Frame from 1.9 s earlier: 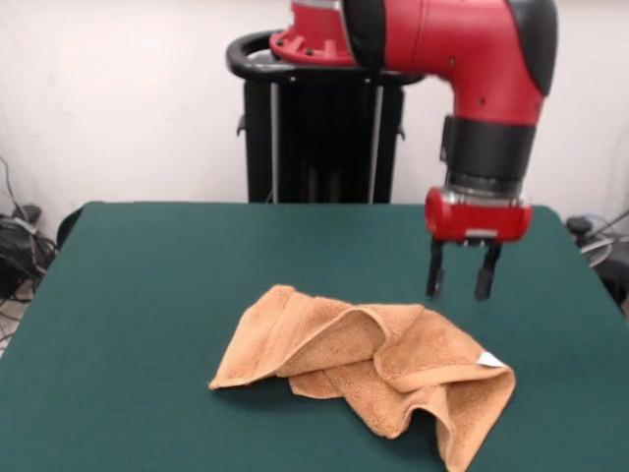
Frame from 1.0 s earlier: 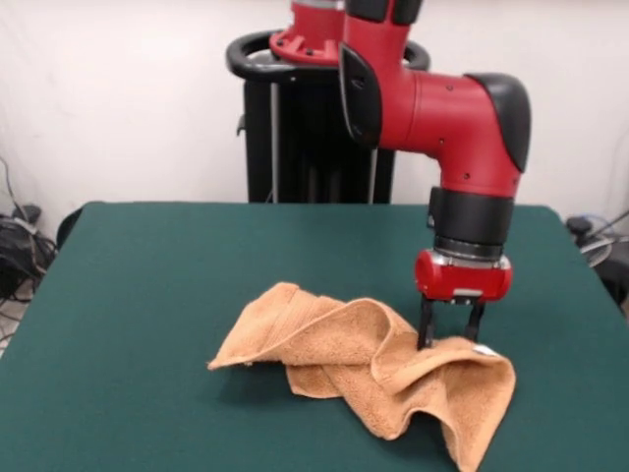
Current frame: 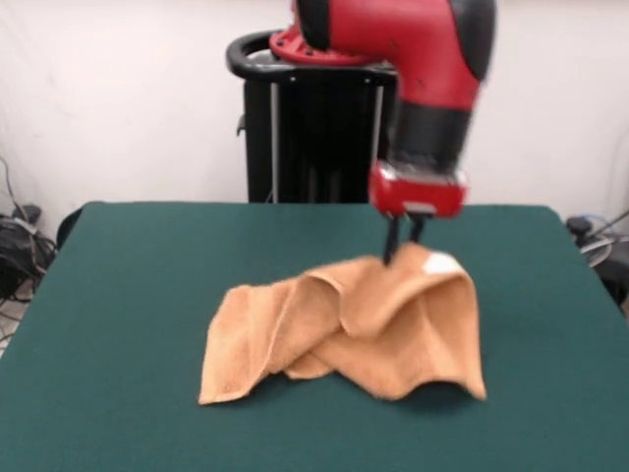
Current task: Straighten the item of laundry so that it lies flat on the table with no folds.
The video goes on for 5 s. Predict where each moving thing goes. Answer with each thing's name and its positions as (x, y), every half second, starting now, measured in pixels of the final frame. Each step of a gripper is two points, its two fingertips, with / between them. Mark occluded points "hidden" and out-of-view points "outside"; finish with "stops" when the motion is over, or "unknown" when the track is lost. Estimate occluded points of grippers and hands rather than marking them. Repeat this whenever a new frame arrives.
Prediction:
orange towel: (354, 324) (349, 214) (358, 128) (359, 120) (349, 188) (343, 236) (341, 254) (376, 262) (458, 259) (490, 259) (488, 265)
gripper: (391, 250)/(391, 250) (364, 127)/(364, 127) (373, 50)/(373, 50) (371, 46)/(371, 46) (348, 176)/(348, 176) (372, 245)/(372, 245) (388, 283)/(388, 283) (447, 266)/(447, 266) (557, 247)/(557, 247) (586, 269)/(579, 271) (579, 259)/(550, 263)

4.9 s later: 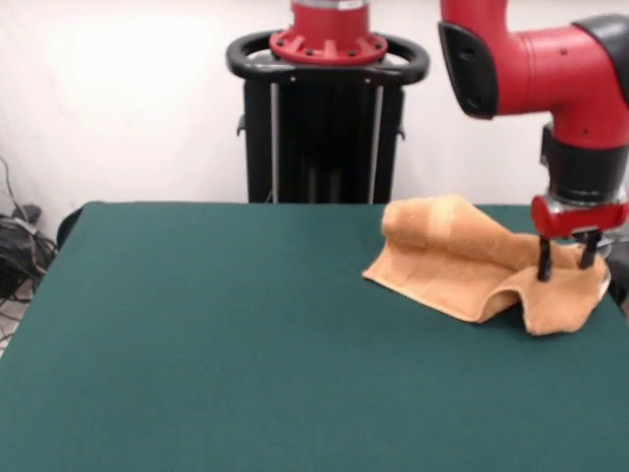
gripper: (586, 271)/(557, 276) (564, 227)/(532, 230) (534, 233)/(499, 234) (465, 271)/(434, 270) (416, 256)/(388, 254) (398, 284)/(371, 283) (397, 287)/(370, 287) (399, 285)/(372, 285) (408, 275)/(381, 276) (424, 255)/(399, 256) (425, 259)/(400, 260)

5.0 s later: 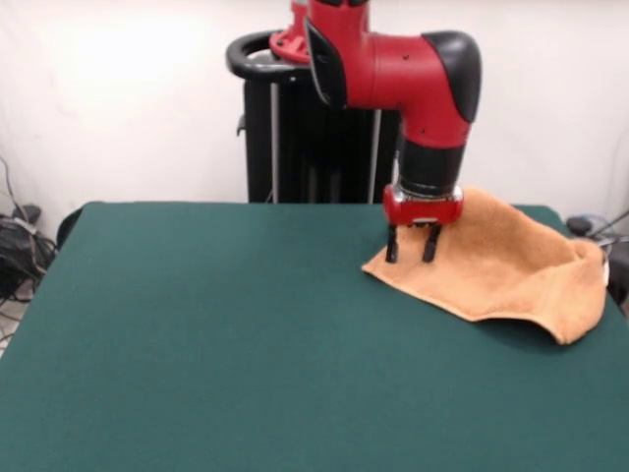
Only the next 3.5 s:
orange towel: (490, 264) (493, 265) (494, 266) (491, 270) (464, 286) (412, 305) (380, 316) (368, 322)
gripper: (425, 259)/(400, 260) (423, 259)/(404, 259) (416, 260)/(416, 260) (410, 262)/(410, 262) (361, 278)/(361, 278) (296, 294)/(296, 294) (259, 325)/(259, 325) (250, 333)/(250, 333)

